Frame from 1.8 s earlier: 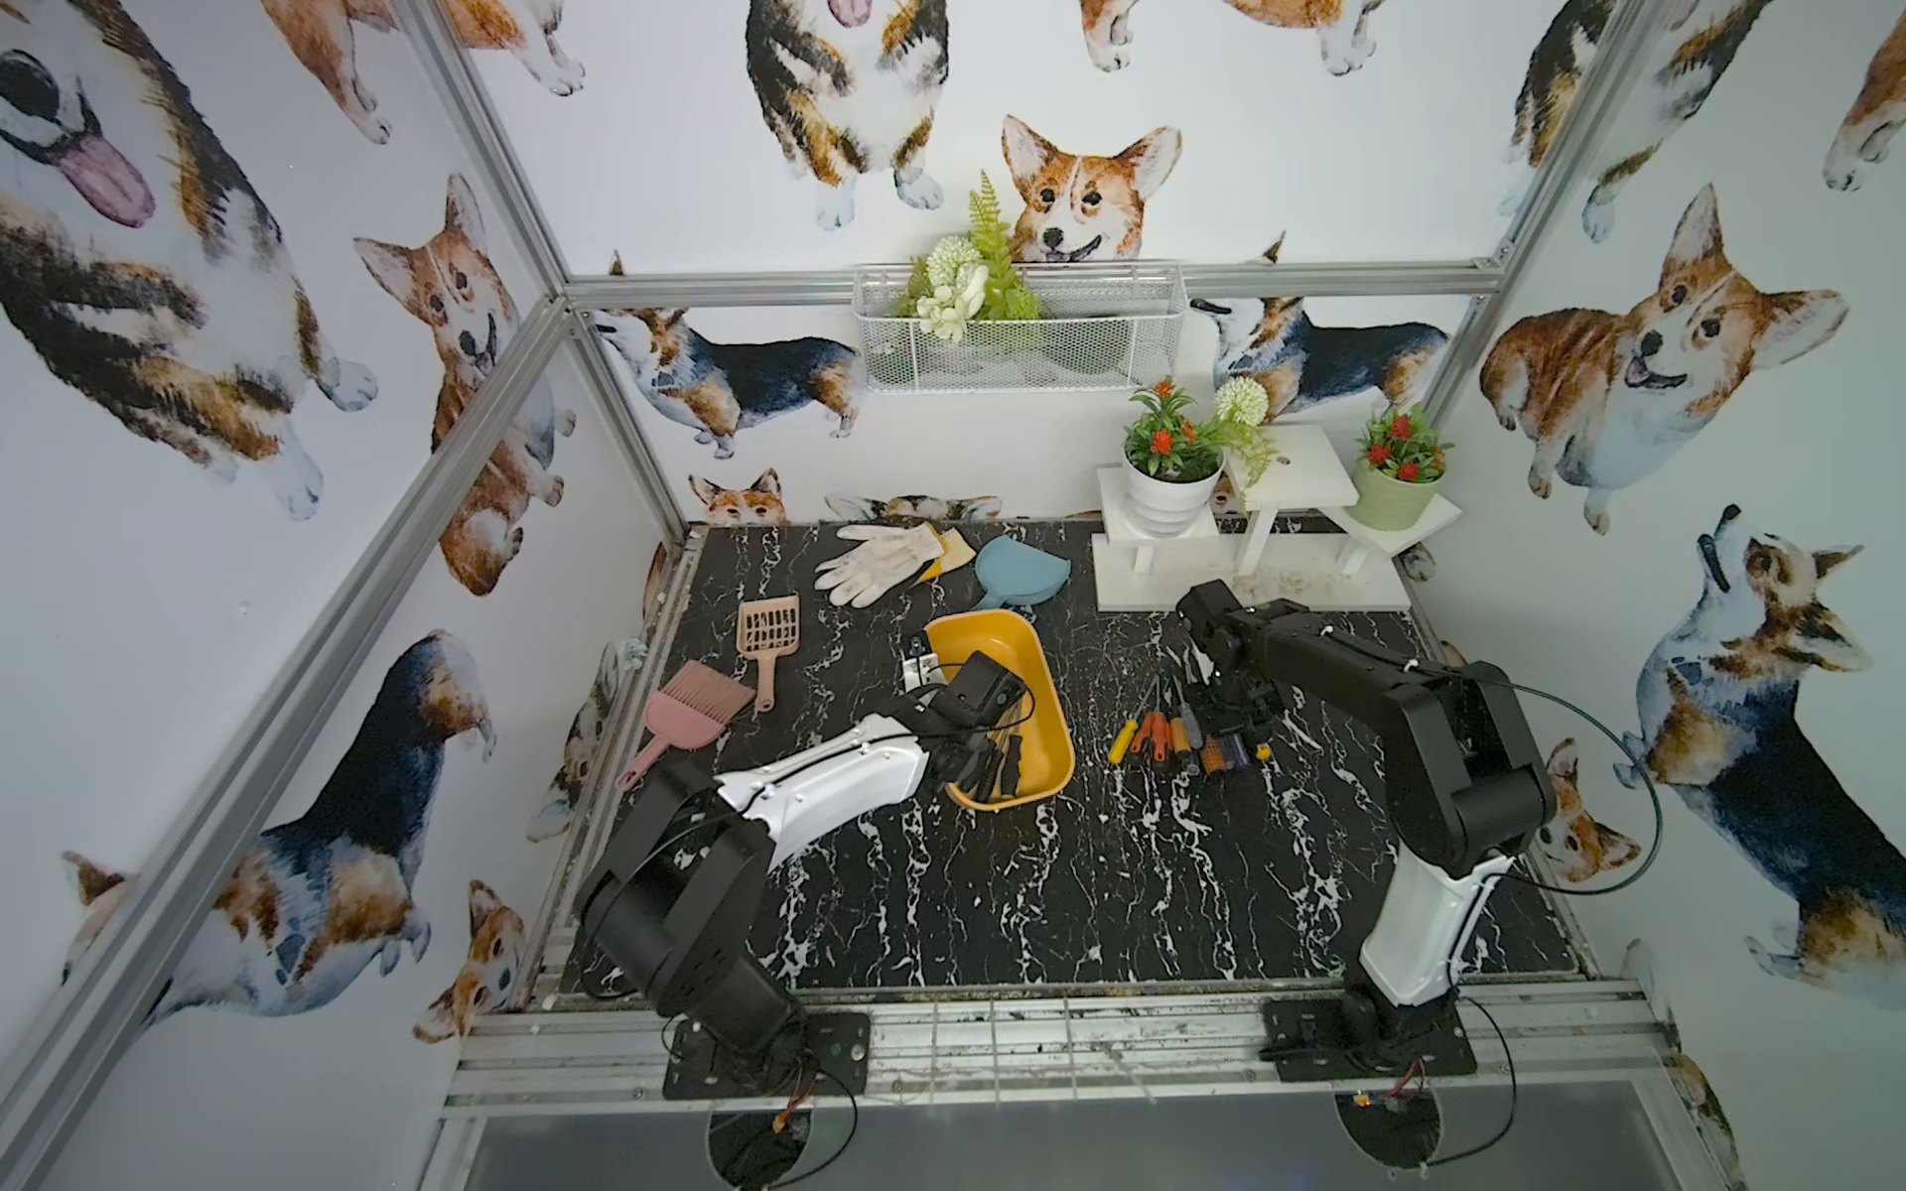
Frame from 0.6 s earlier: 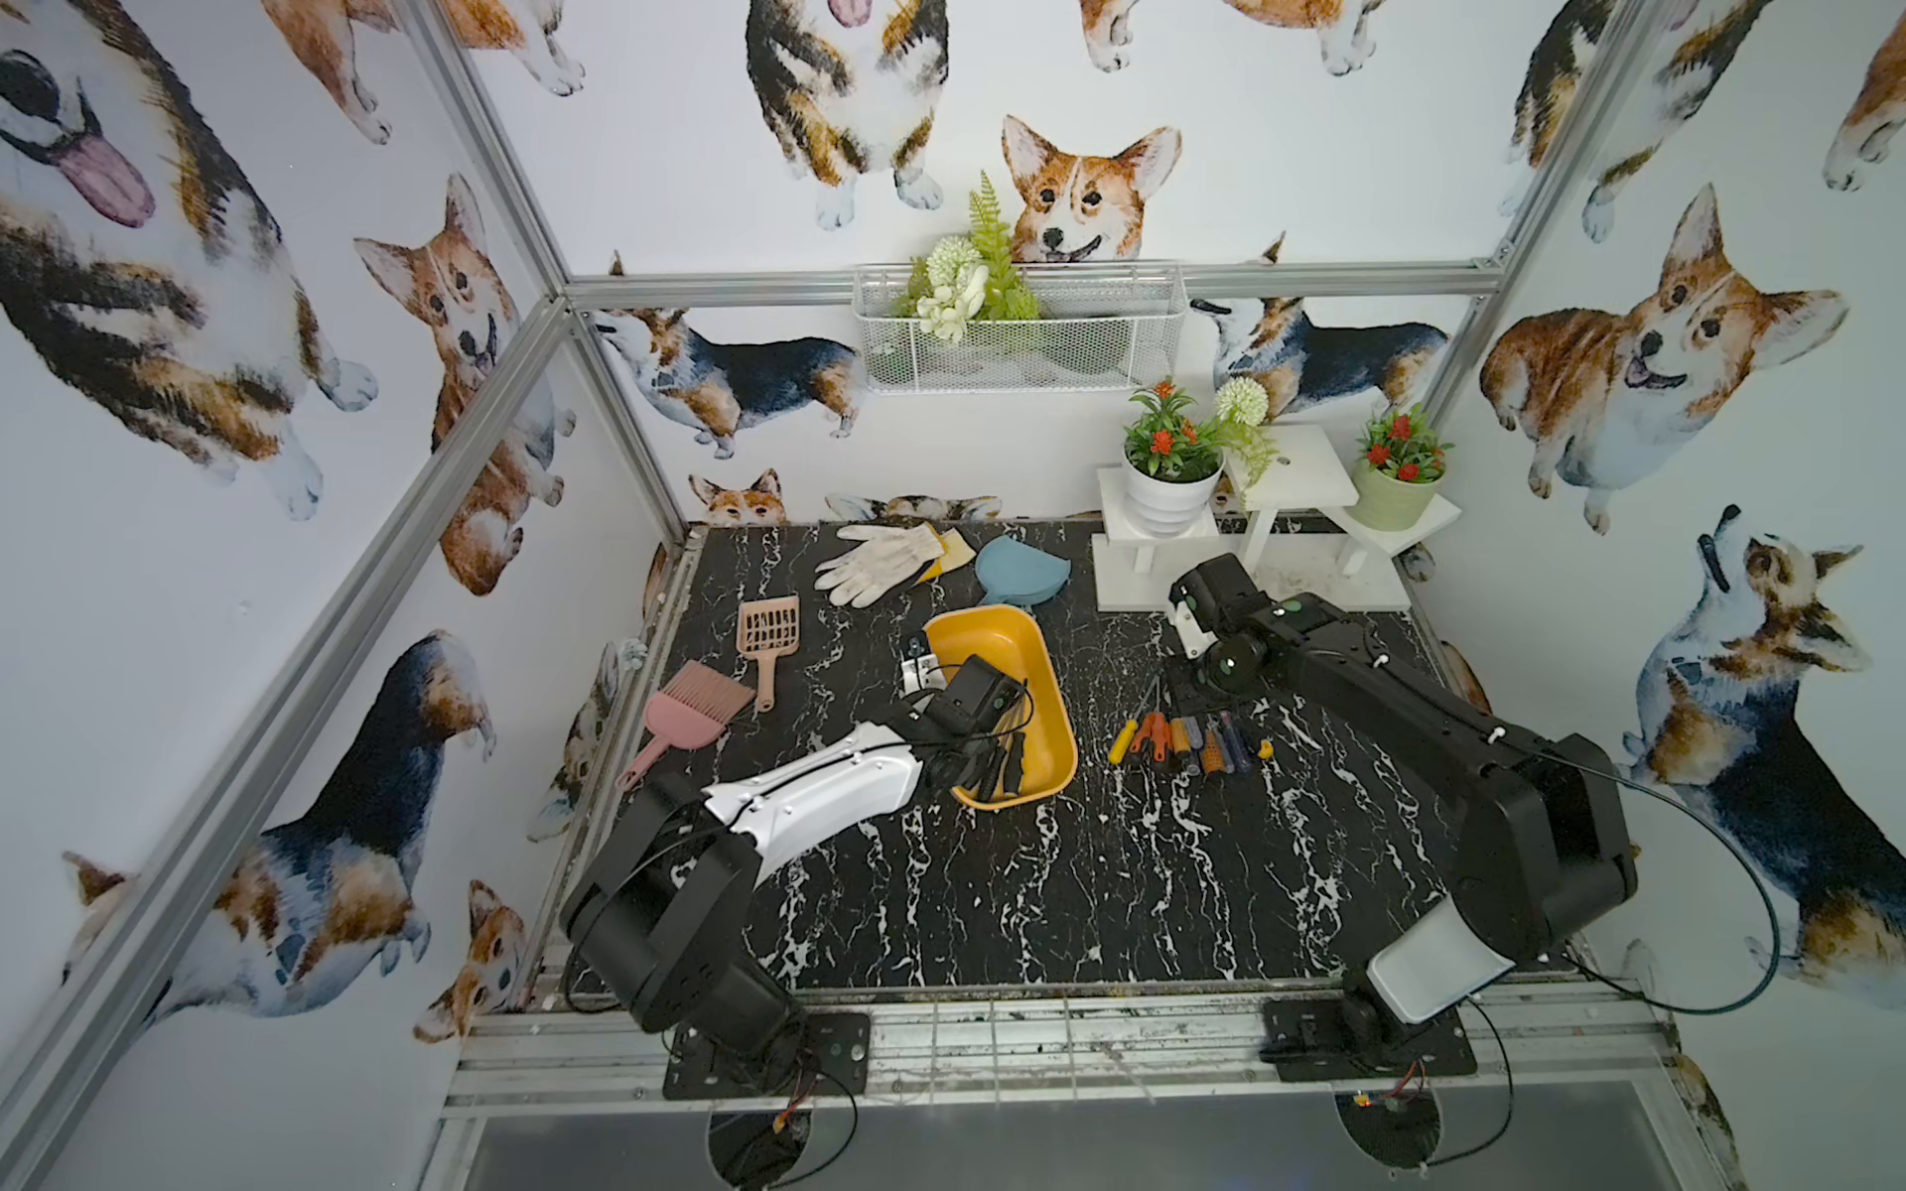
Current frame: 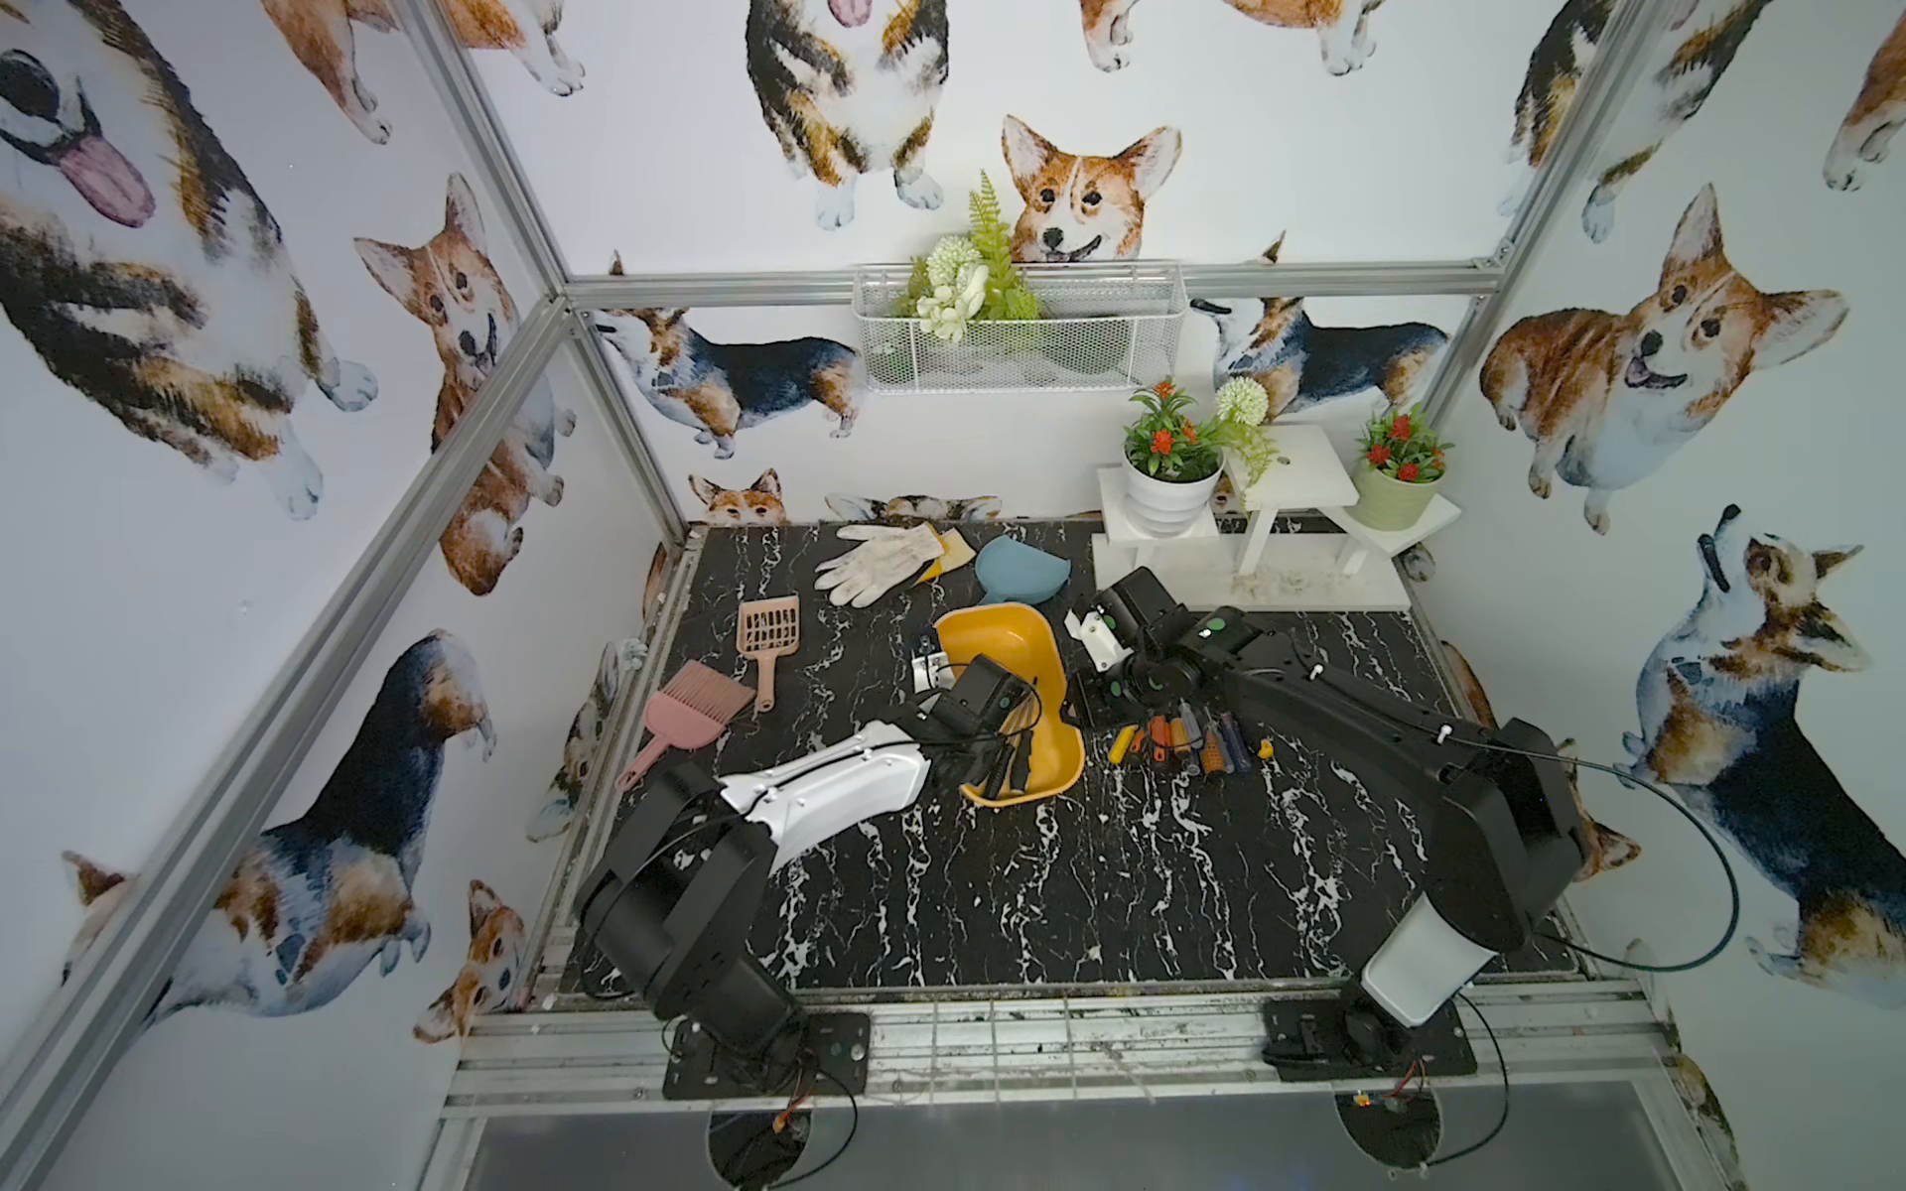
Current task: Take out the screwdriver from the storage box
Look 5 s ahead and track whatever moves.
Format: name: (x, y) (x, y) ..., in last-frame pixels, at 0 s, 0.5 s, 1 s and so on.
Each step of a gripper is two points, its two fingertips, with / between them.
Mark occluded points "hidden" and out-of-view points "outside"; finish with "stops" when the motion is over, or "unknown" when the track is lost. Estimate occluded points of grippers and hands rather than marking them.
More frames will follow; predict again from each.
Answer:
black screwdriver with yellow cap: (1021, 744) (1024, 744) (1021, 745) (1024, 748) (1039, 750) (1042, 738) (1109, 727) (1175, 717) (1242, 706) (1249, 718) (1244, 725)
right gripper: (1072, 721)/(1093, 712) (1035, 737)/(1056, 732) (1017, 745)/(1038, 742) (1015, 747)/(1035, 744) (1030, 744)/(1045, 741) (1036, 738)/(1051, 735) (1102, 727)/(1117, 724) (1167, 715)/(1182, 712) (1233, 703)/(1248, 700) (1240, 716)/(1255, 713) (1235, 726)/(1250, 723)

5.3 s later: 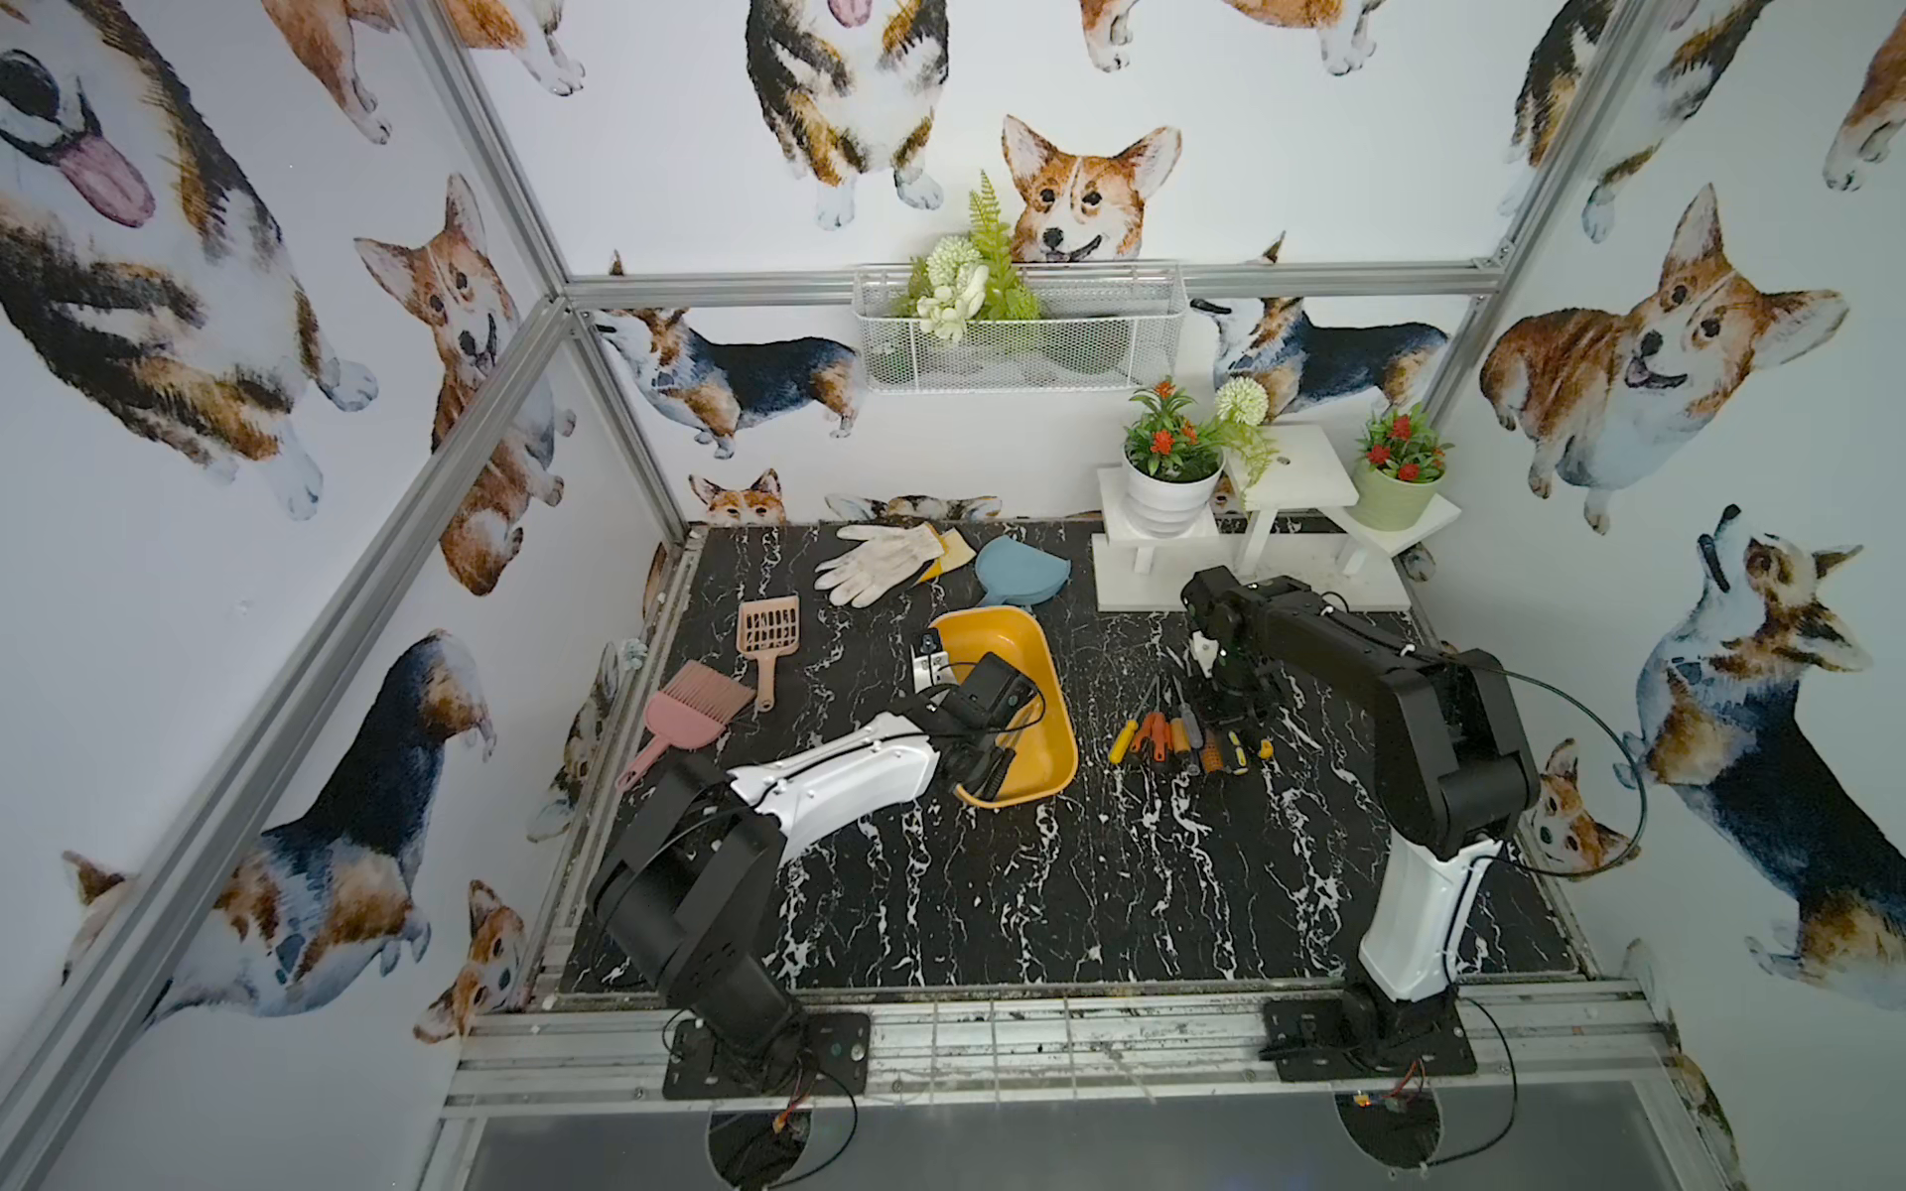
right gripper: (1233, 729)/(1248, 727) (1229, 732)/(1252, 727) (1220, 708)/(1247, 700) (1153, 696)/(1178, 687) (1053, 720)/(1077, 713) (1032, 742)/(1056, 738) (1010, 744)/(1034, 741) stops

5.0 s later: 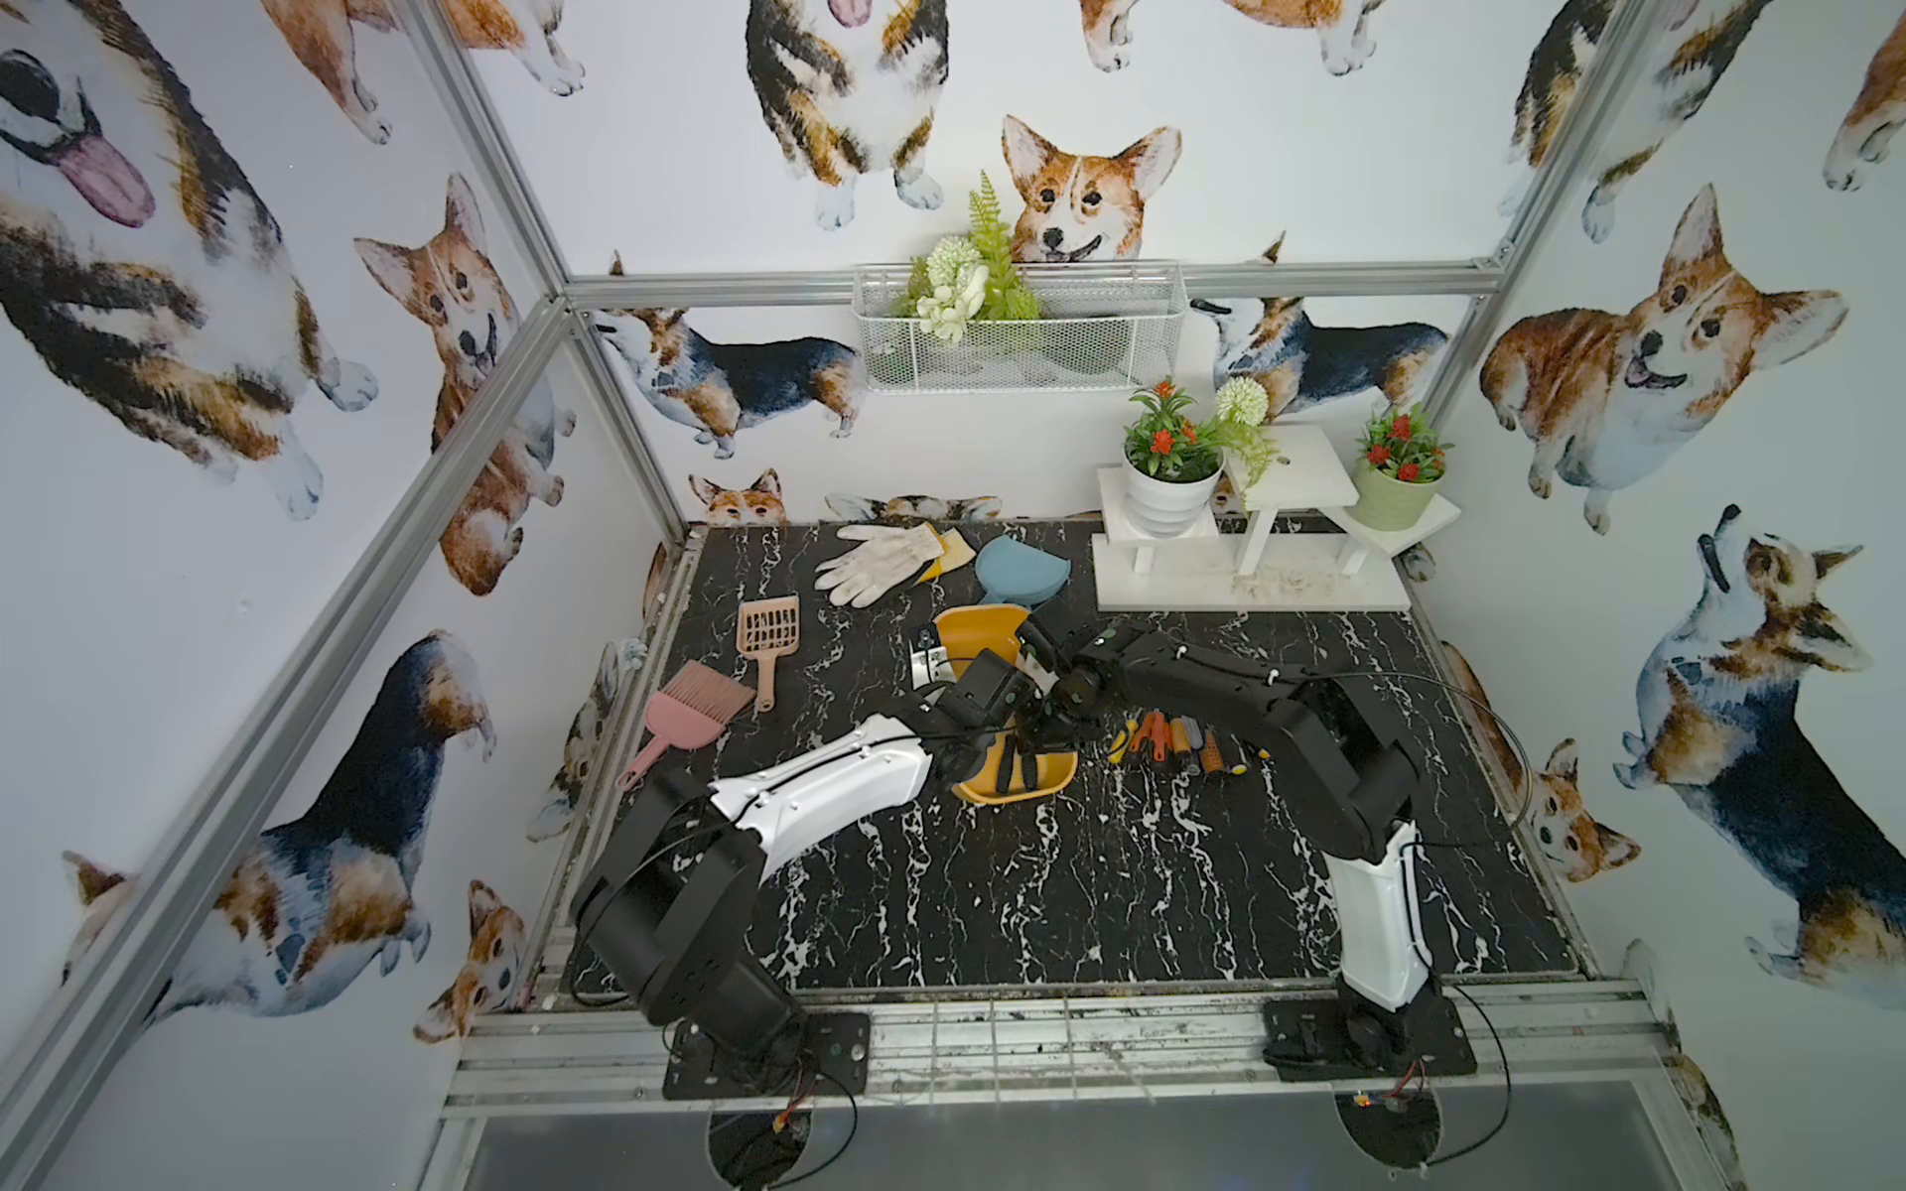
black screwdriver with yellow cap: (1028, 747) (1031, 742) (1044, 726) (1093, 686) (1159, 688) (1193, 704) (1209, 716) (1224, 727) stops
right gripper: (1019, 744)/(1036, 741) (1024, 740)/(1040, 738) (1038, 728)/(1053, 725) (1087, 687)/(1102, 684) (1151, 686)/(1166, 683) (1185, 702)/(1200, 699) (1202, 715)/(1217, 712) (1217, 727)/(1234, 724) (1219, 720)/(1245, 715) (1189, 698)/(1216, 690) (1118, 698)/(1143, 690)

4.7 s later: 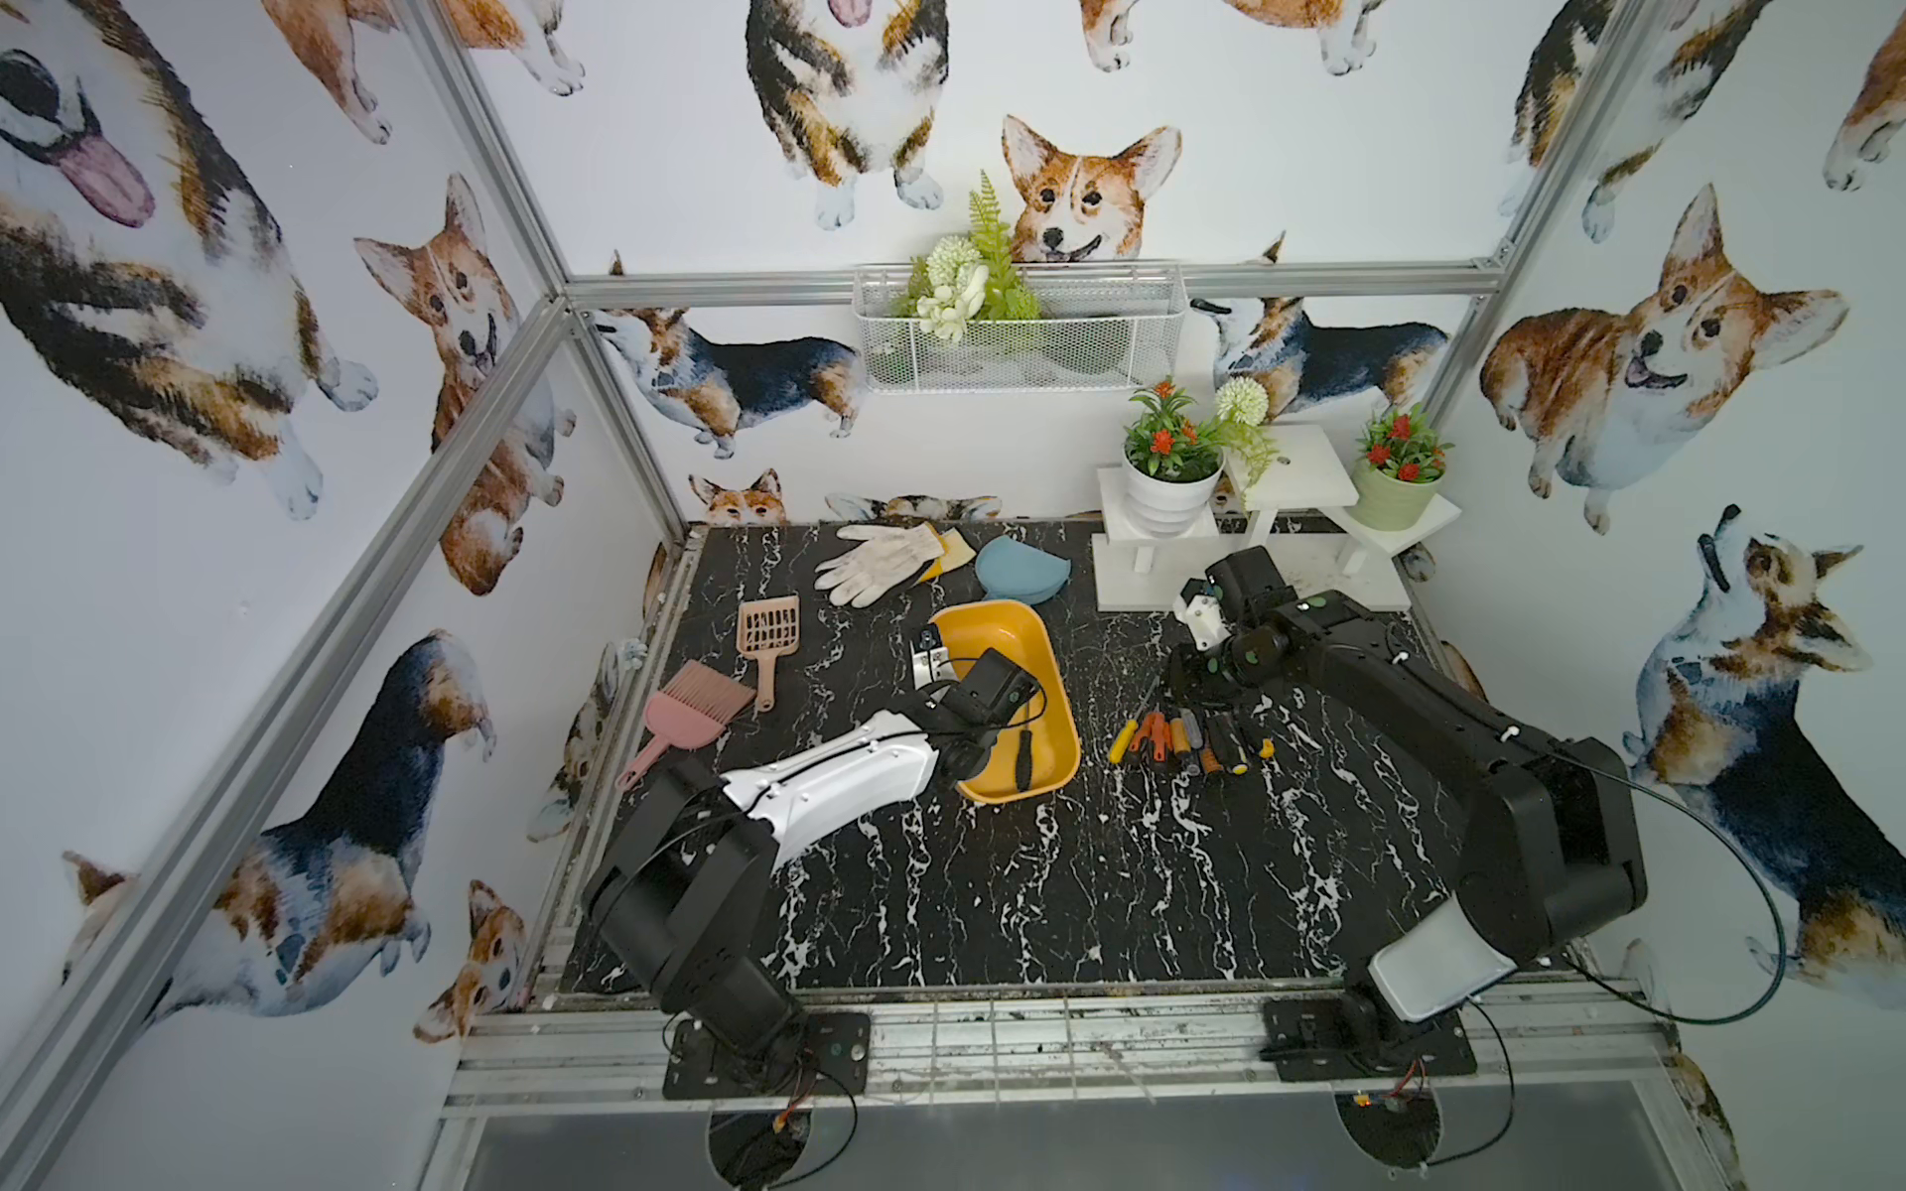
black-handled screwdriver: (1024, 744) (1024, 744) (1024, 744) (1024, 742) (1024, 745) (1027, 747) (1040, 741) (1089, 707) (1138, 673) (1176, 703) (1184, 719)
right gripper: (1173, 688)/(1200, 679) (1093, 704)/(1117, 695) (1046, 725)/(1070, 719) (1018, 739)/(1042, 736) (1013, 748)/(1036, 745) (1018, 748)/(1036, 745) (1031, 738)/(1046, 735) (1080, 707)/(1095, 704) (1129, 676)/(1144, 673) (1167, 698)/(1182, 695) (1175, 713)/(1190, 710)

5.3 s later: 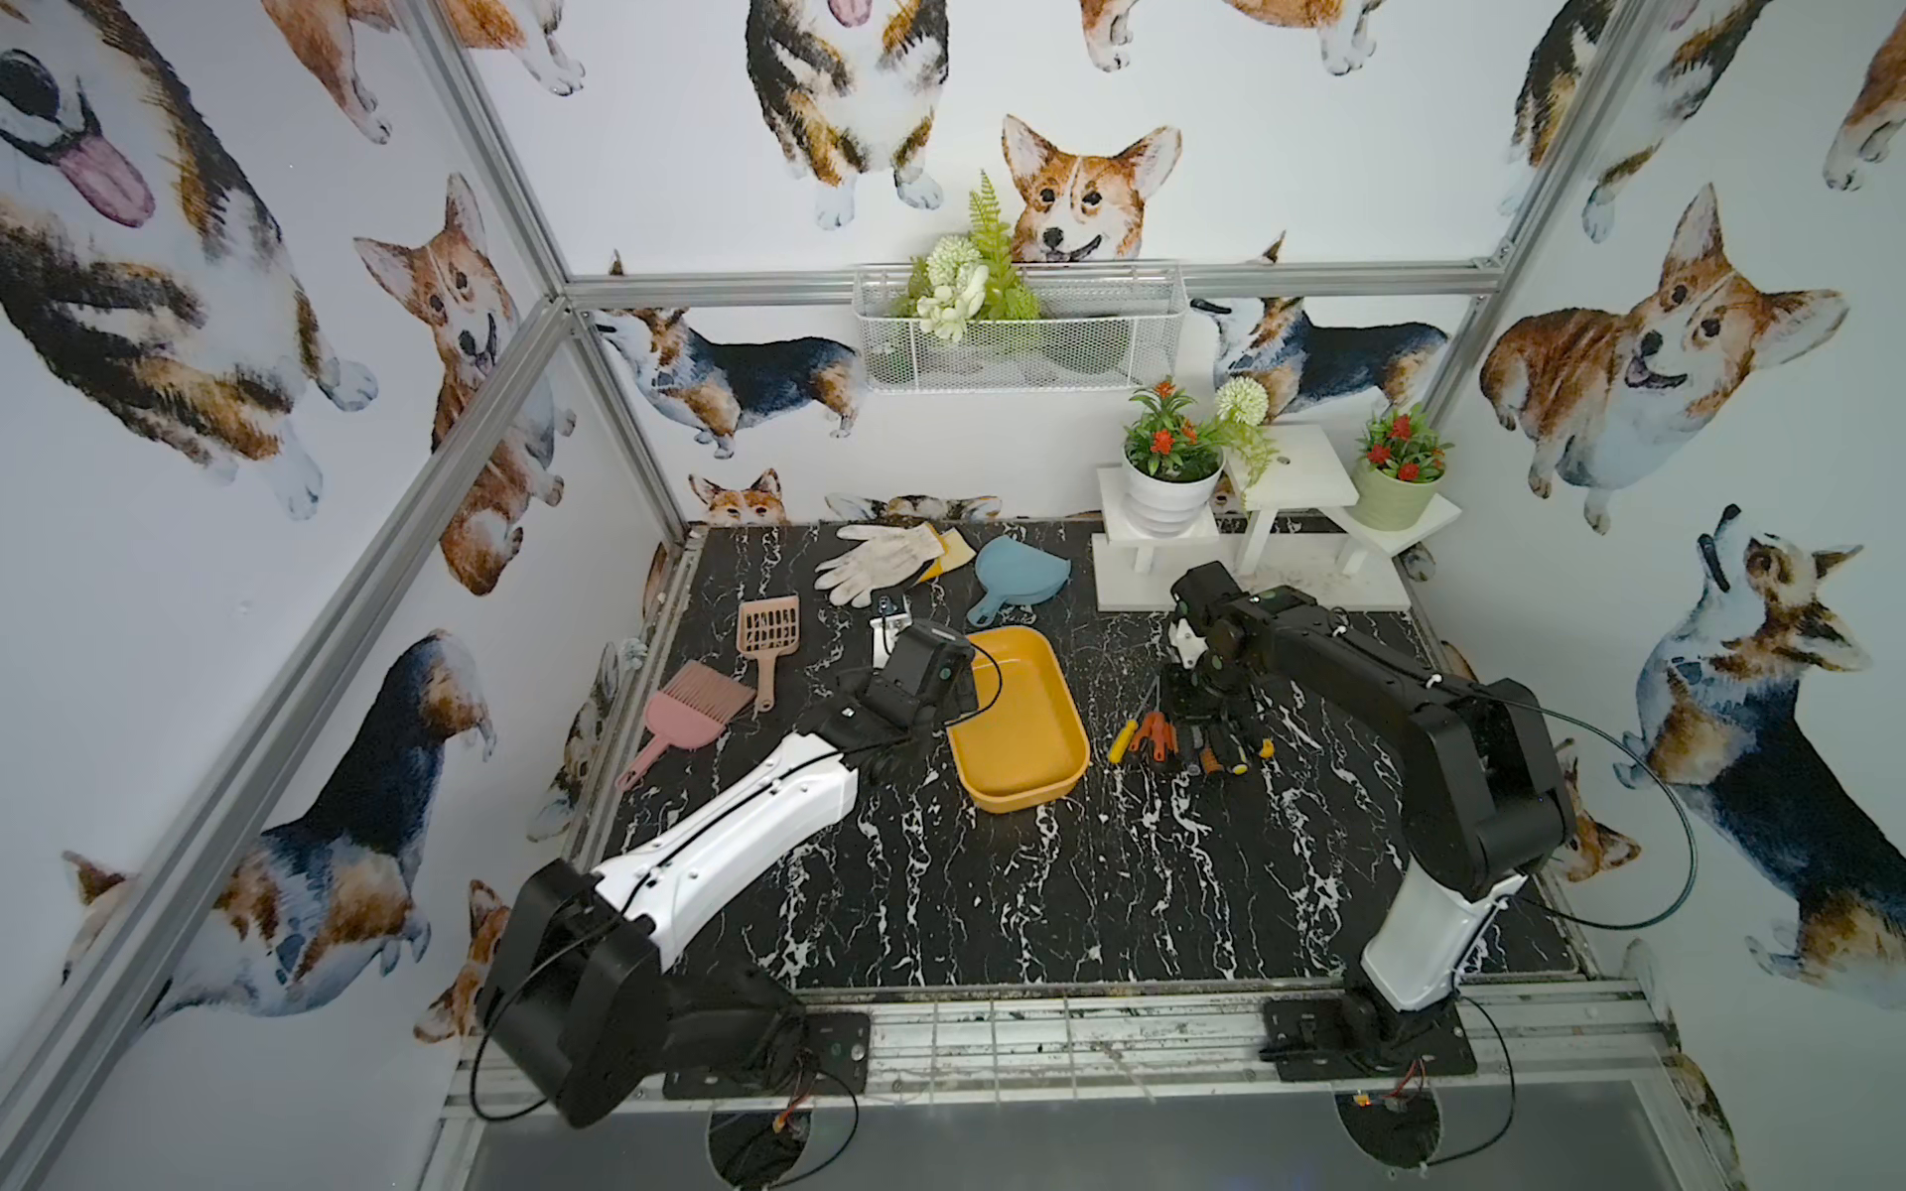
left gripper: (882, 688)/(926, 700) (783, 711)/(830, 721) (734, 726)/(782, 733) (708, 737)/(758, 741) (688, 741)/(738, 734) (706, 726)/(759, 712) (726, 718)/(792, 706) stops
right gripper: (1173, 718)/(1188, 715) (1169, 722)/(1186, 719) (1167, 715)/(1192, 710) (1191, 686)/(1225, 680) (1228, 671)/(1272, 665) (1259, 670)/(1311, 667) (1281, 685)/(1342, 685) (1278, 708)/(1344, 709) (1258, 719)/(1323, 724) (1292, 732)/(1357, 746) (1292, 719)/(1357, 734)

